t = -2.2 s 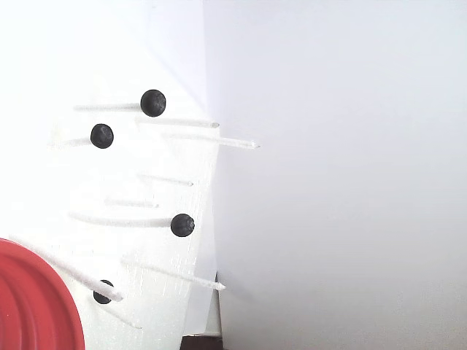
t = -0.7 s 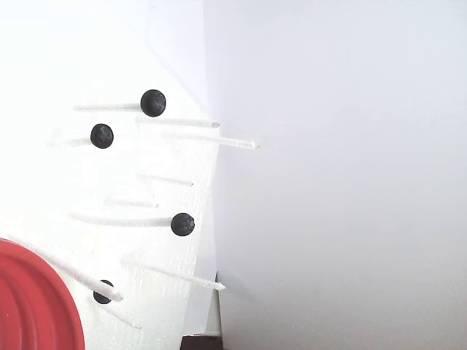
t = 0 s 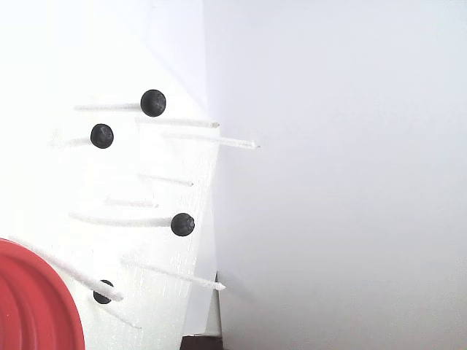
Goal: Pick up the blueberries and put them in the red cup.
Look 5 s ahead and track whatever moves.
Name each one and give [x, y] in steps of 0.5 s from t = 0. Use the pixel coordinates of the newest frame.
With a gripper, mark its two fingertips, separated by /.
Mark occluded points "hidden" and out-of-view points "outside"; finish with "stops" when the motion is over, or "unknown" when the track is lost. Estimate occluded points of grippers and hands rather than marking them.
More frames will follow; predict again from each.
black gripper with pink fingertips: outside outside outside outside outside outside outside outside outside [302, 339]/[323, 344] [283, 315]/[306, 324]

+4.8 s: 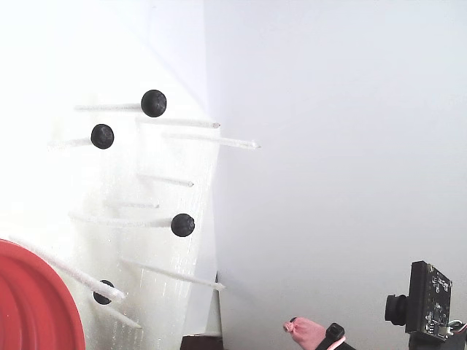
black gripper with pink fingertips: [290, 326]/[312, 335] [273, 298]/[296, 308] [244, 276]/[271, 286] [213, 264]/[244, 273] [184, 256]/[218, 263] [168, 242]/[203, 249] [161, 224]/[197, 231] [154, 215]/[190, 222] [157, 211]/[190, 218] [158, 209]/[188, 215] [161, 209]/[191, 215]

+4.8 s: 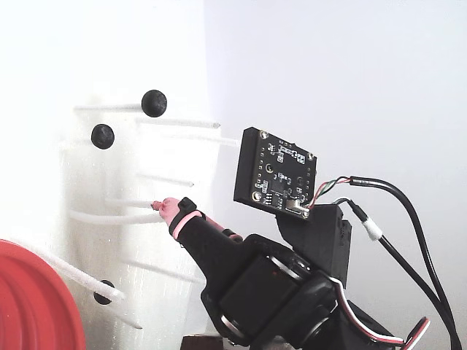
dark blueberry: hidden hidden [161, 252] [148, 264] [124, 294] [106, 326] [96, 349] hidden hidden hidden hidden
black gripper with pink fingertips: [160, 206]/[190, 212] [162, 215]/[193, 219] [139, 236]/[175, 238] [117, 258]/[156, 256] [91, 290]/[133, 283] [71, 323]/[114, 313] [58, 347]/[101, 336] [57, 348]/[106, 341] [87, 334]/[134, 322] [107, 303]/[152, 296] [120, 274]/[163, 272]

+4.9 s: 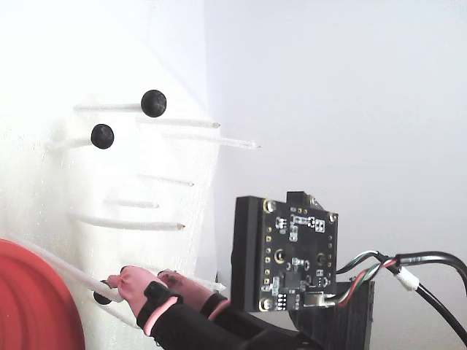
black gripper with pink fingertips: [119, 279]/[163, 276] [123, 255]/[166, 254] [127, 230]/[169, 233] [125, 208]/[166, 213] [113, 191]/[154, 198] [104, 173]/[145, 181] [98, 155]/[138, 165] [91, 136]/[131, 148] [75, 128]/[119, 140] [71, 128]/[114, 137] [75, 129]/[114, 136]

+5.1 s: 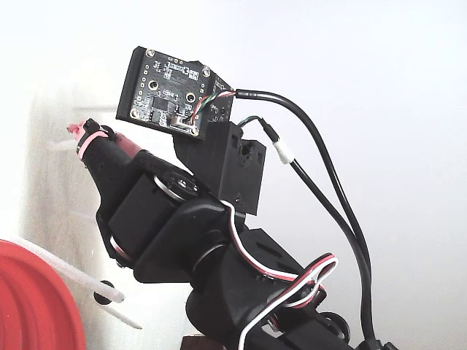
dark blueberry: [104, 137] [105, 137] [110, 141] [113, 146] [111, 155] [107, 167] [110, 181] [107, 208] [98, 245] [87, 286] [76, 327]
black gripper with pink fingertips: [76, 129]/[115, 136] [77, 130]/[115, 136] [81, 134]/[120, 140] [84, 140]/[124, 145] [80, 149]/[121, 153] [73, 161]/[117, 166] [73, 175]/[121, 179] [69, 204]/[119, 203] [57, 243]/[109, 238] [45, 286]/[98, 275] [33, 331]/[85, 316]

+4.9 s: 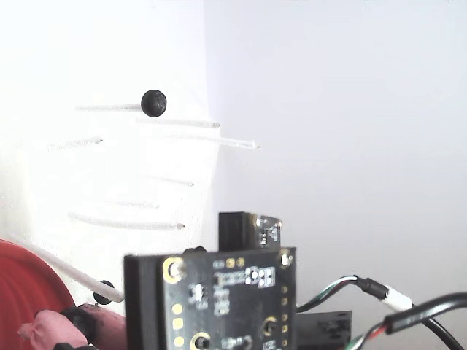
black gripper with pink fingertips: [34, 328]/[85, 313] [29, 343]/[84, 327] [53, 331]/[107, 317] [84, 313]/[135, 301] [118, 293]/[167, 283] [167, 268]/[209, 263] [199, 245]/[234, 244] [205, 220]/[233, 225] [208, 191]/[232, 201] [212, 159]/[234, 174] [208, 143]/[229, 159]

